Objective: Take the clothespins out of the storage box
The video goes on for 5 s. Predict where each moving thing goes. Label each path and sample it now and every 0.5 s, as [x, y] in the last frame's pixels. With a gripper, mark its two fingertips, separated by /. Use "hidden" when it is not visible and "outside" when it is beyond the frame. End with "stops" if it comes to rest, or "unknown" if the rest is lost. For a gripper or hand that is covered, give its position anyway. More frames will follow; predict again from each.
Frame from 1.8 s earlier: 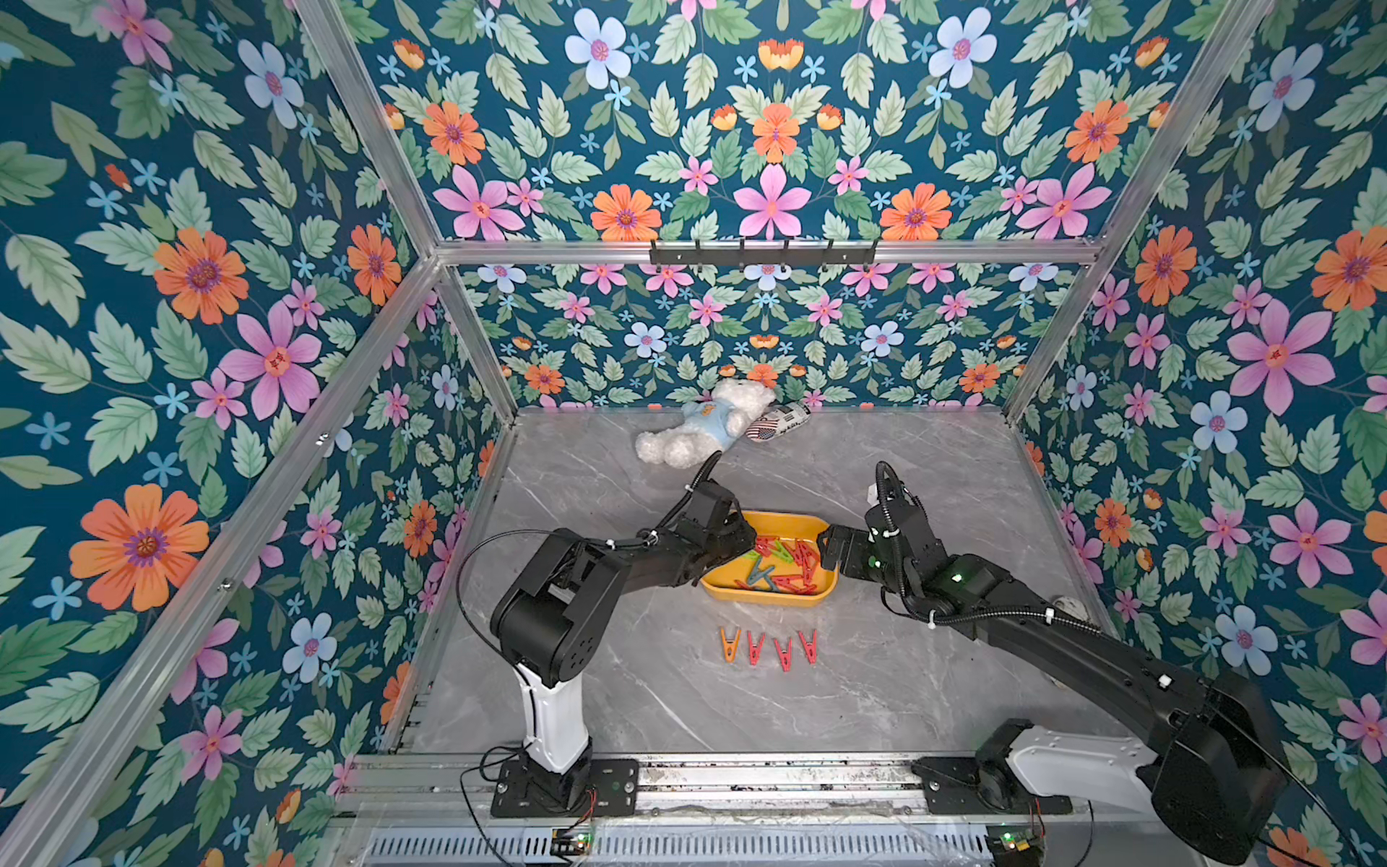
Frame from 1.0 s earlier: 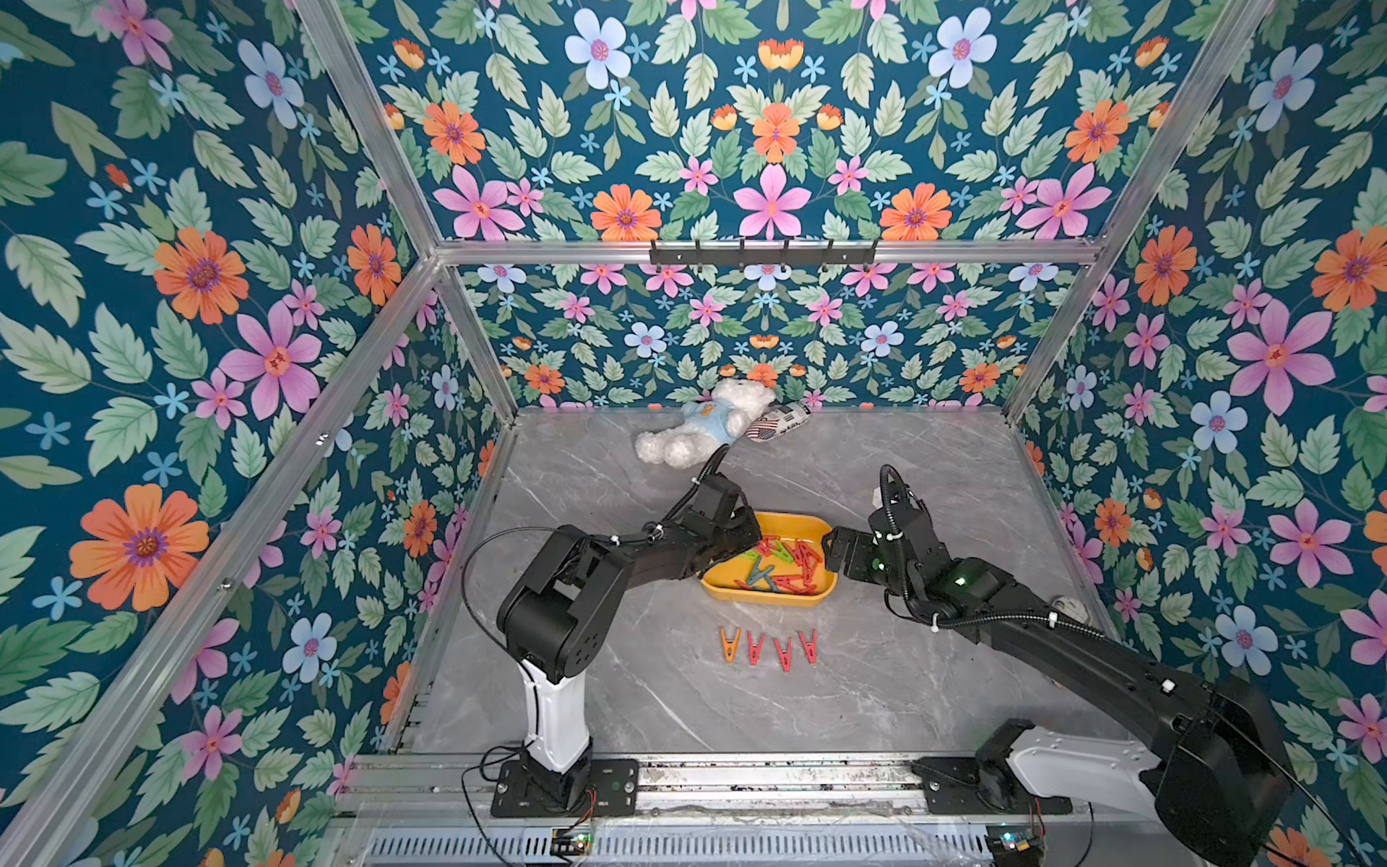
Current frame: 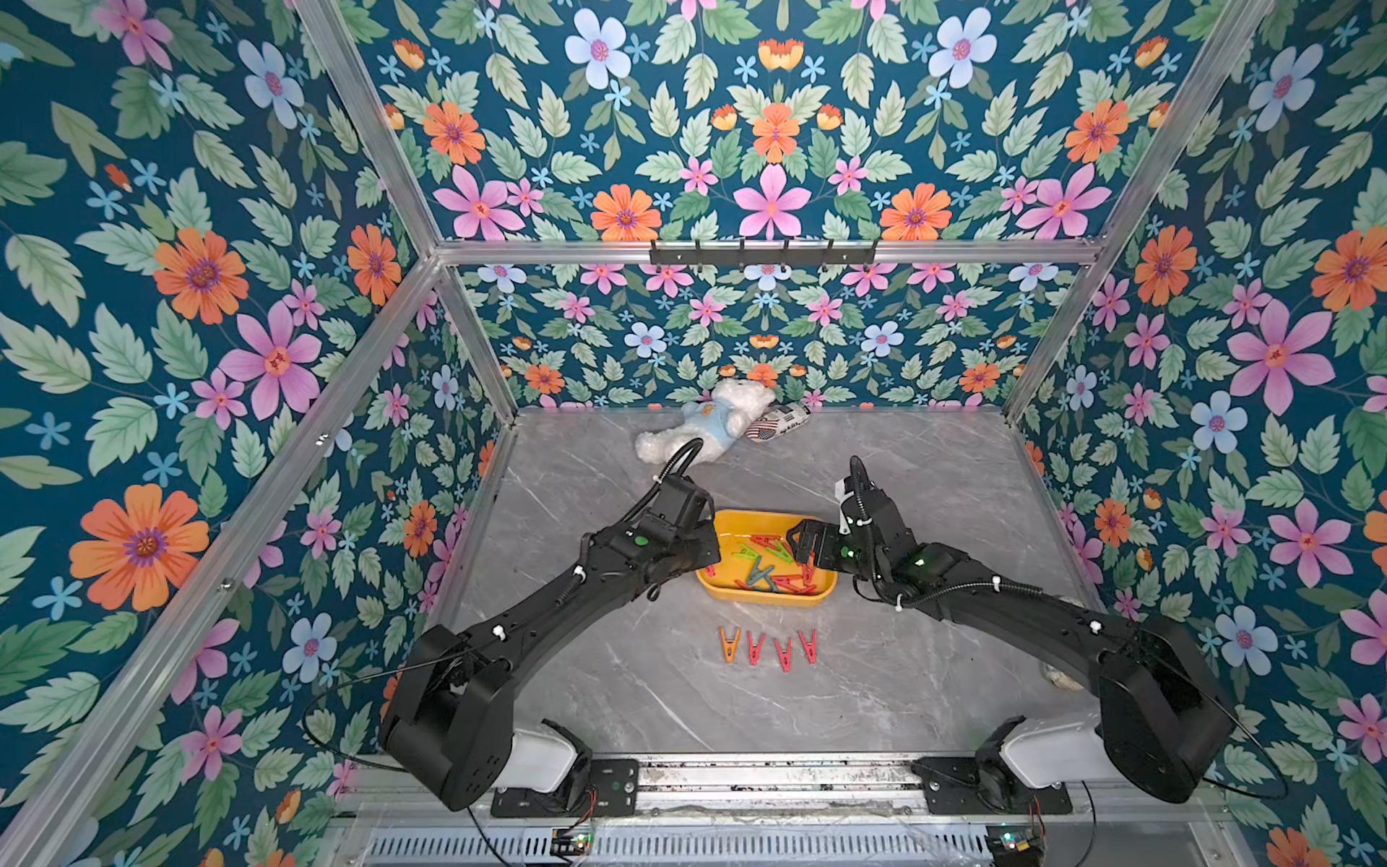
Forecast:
red clothespin: [707, 568] [691, 631] [700, 646] stops
robot's left gripper: [706, 547]/[708, 546] [692, 613]/[694, 613] [702, 631]/[704, 631] [699, 624]/[716, 622] [676, 586]/[725, 576] [658, 570]/[711, 554] [656, 571]/[708, 554] [656, 573]/[707, 555] [654, 576]/[705, 557] [653, 577]/[704, 557] [663, 571]/[713, 553]
robot's right gripper: [787, 534]/[831, 544] [770, 534]/[813, 542] [770, 536]/[814, 544] [769, 536]/[813, 543] [768, 537]/[789, 538] [762, 544]/[773, 543] [763, 550]/[773, 548] [761, 550]/[768, 548] [762, 555]/[770, 552] [767, 551]/[769, 551] [772, 535]/[773, 535]

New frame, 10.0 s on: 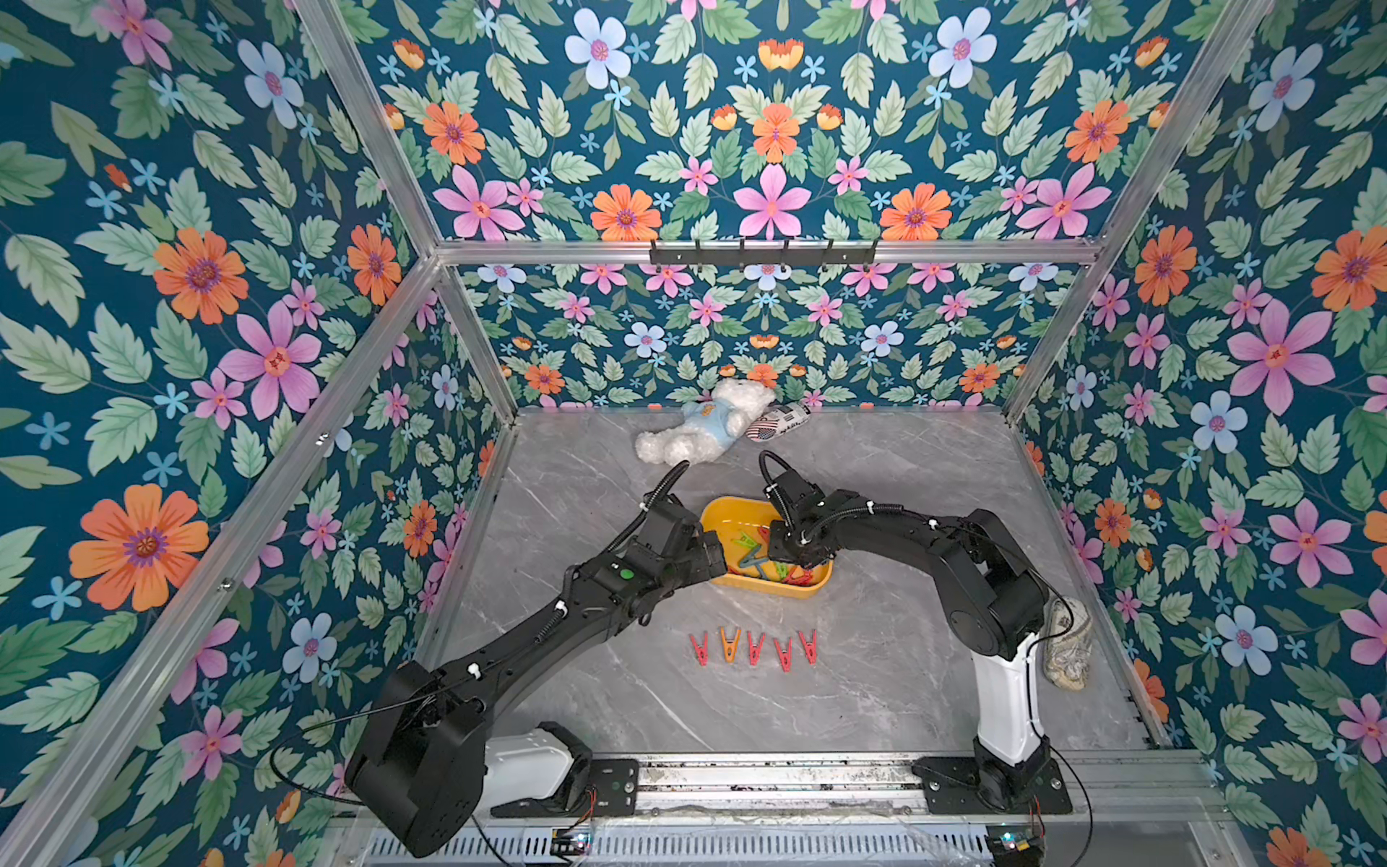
green clothespin: [782, 561] [800, 552] [831, 582] [844, 625] [837, 649] stops
robot's left gripper: [670, 564]/[721, 548] [673, 563]/[723, 547] [690, 547]/[739, 534] [704, 541]/[752, 530] [702, 545]/[750, 534] [702, 546]/[750, 535] [714, 538]/[745, 529] [722, 539]/[743, 531] stops
robot's right gripper: [779, 555]/[782, 555] [787, 531]/[789, 531] [831, 551]/[832, 552] [849, 610]/[851, 611] [837, 638]/[840, 638] [822, 611]/[841, 616] [808, 556]/[849, 565] [811, 525]/[861, 535] stops

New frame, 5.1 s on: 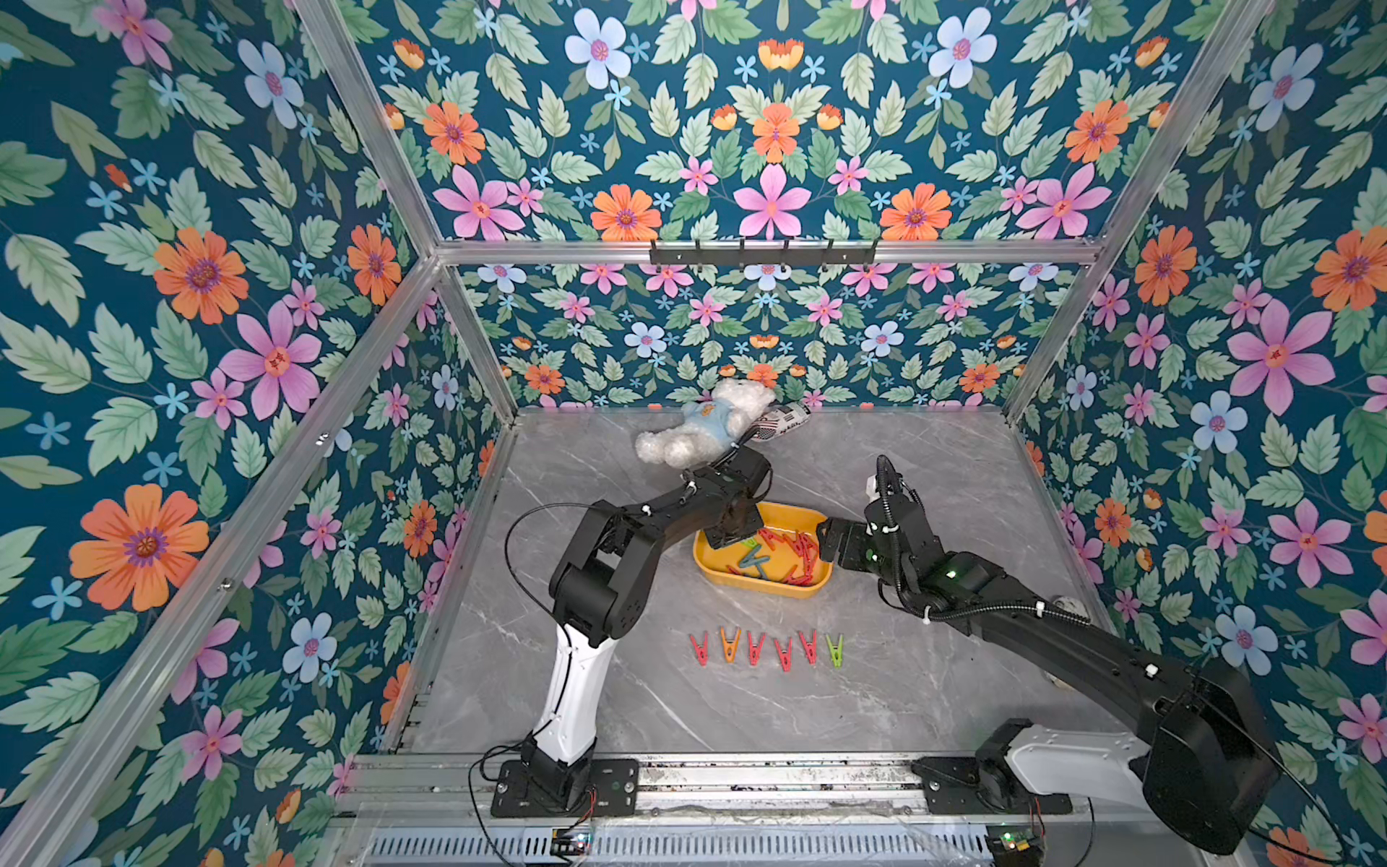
green clothespin: [730, 546] [730, 546] [729, 539] [728, 531] [689, 564] [661, 620] [661, 640] stops
robot's left gripper: [730, 539]/[743, 534] [736, 541]/[742, 538] [734, 541]/[735, 541] [721, 521]/[723, 521] [677, 549]/[678, 549] [652, 605]/[653, 604] [653, 630]/[654, 629] [653, 628]/[666, 624] [645, 592]/[685, 577] stops
robot's right gripper: [818, 528]/[867, 537] [818, 528]/[866, 538] [816, 525]/[864, 535] [806, 525]/[852, 533] [774, 522]/[819, 528] [742, 519]/[786, 524] [737, 520]/[781, 525] [742, 527]/[773, 530] [757, 541]/[773, 545] [757, 548]/[770, 552] [768, 549]/[769, 549]

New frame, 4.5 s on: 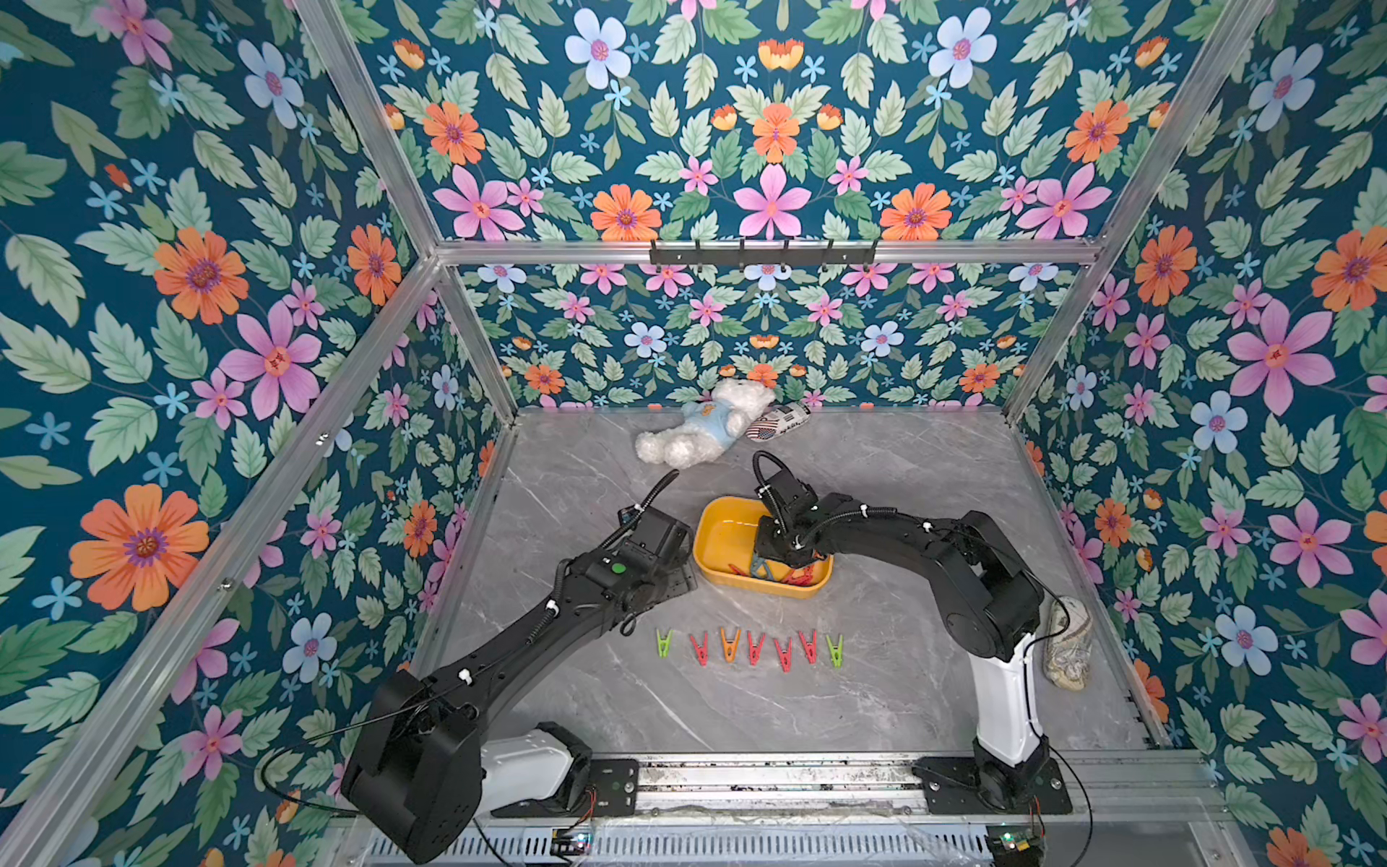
teal clothespin: [761, 561] [772, 556] [784, 550] [810, 562] [856, 603] [860, 631] [862, 652] stops
robot's left gripper: [641, 587]/[684, 572] [641, 588]/[684, 572] [648, 581]/[695, 564] [671, 565]/[722, 550] [697, 551]/[747, 539] [702, 548]/[751, 536] [701, 550]/[750, 538] [710, 546]/[753, 535] [745, 535]/[767, 531] [758, 540]/[773, 537] [760, 541]/[774, 538]
robot's right gripper: [757, 548]/[770, 552] [768, 549]/[769, 549] [773, 533]/[775, 534] [812, 532]/[814, 532] [861, 583]/[863, 584] [873, 630]/[875, 630] [865, 640]/[869, 641] [849, 602]/[868, 608] [827, 552]/[869, 565] [834, 540]/[881, 553] [839, 539]/[886, 552]

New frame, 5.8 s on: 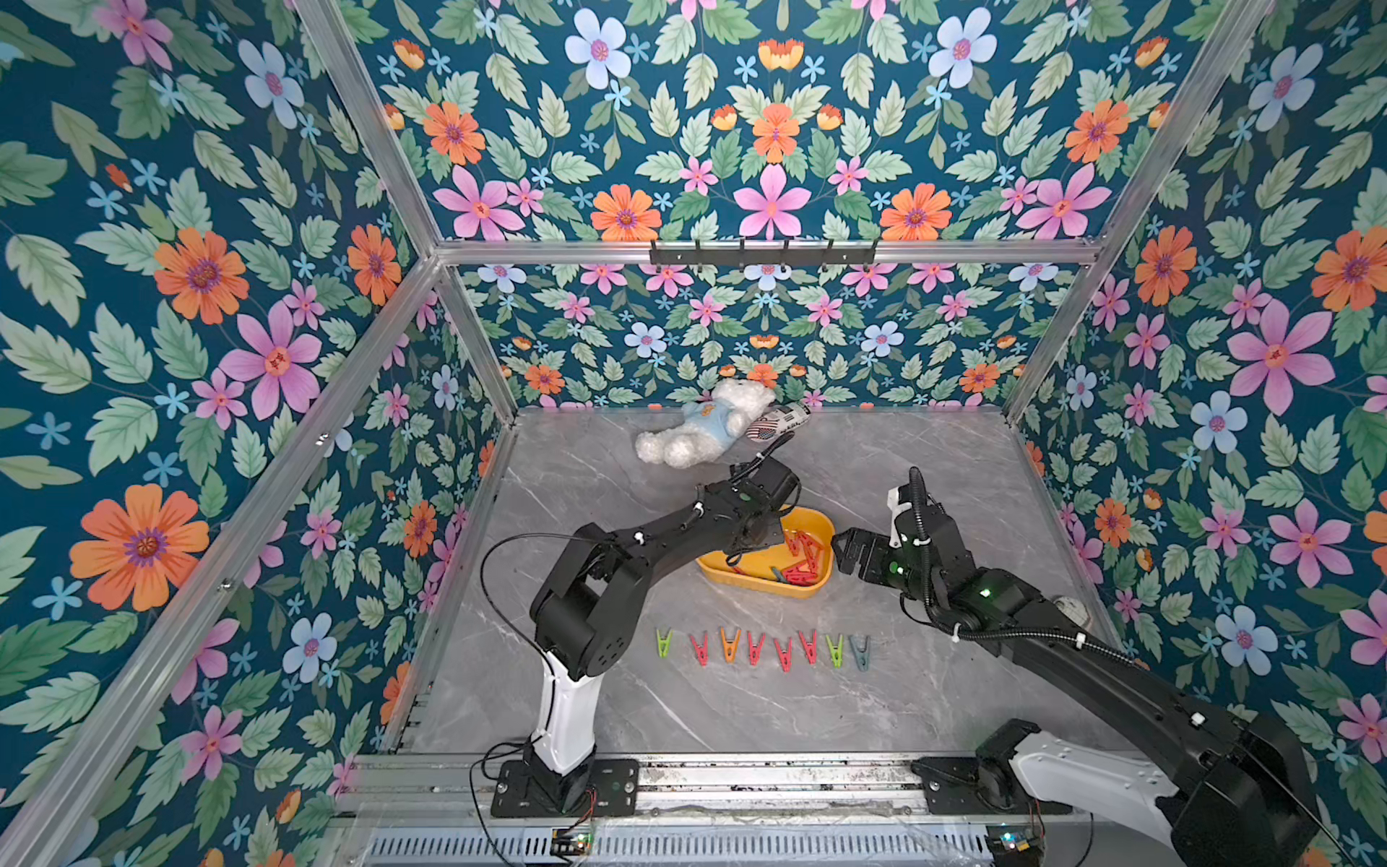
robot's left gripper: [754, 537]/[756, 536] [706, 544]/[708, 543] [645, 599]/[648, 598] [627, 650]/[629, 649] [629, 658]/[633, 657] [629, 652]/[644, 648] [638, 598]/[672, 587] [646, 570]/[700, 552] stops
robot's right gripper: [834, 539]/[880, 552] [783, 530]/[826, 538] [751, 527]/[794, 531] [750, 528]/[793, 532] [751, 531]/[794, 535] [753, 530]/[796, 535] [771, 525]/[798, 528] [772, 530]/[786, 530] [773, 533]/[784, 533] stops

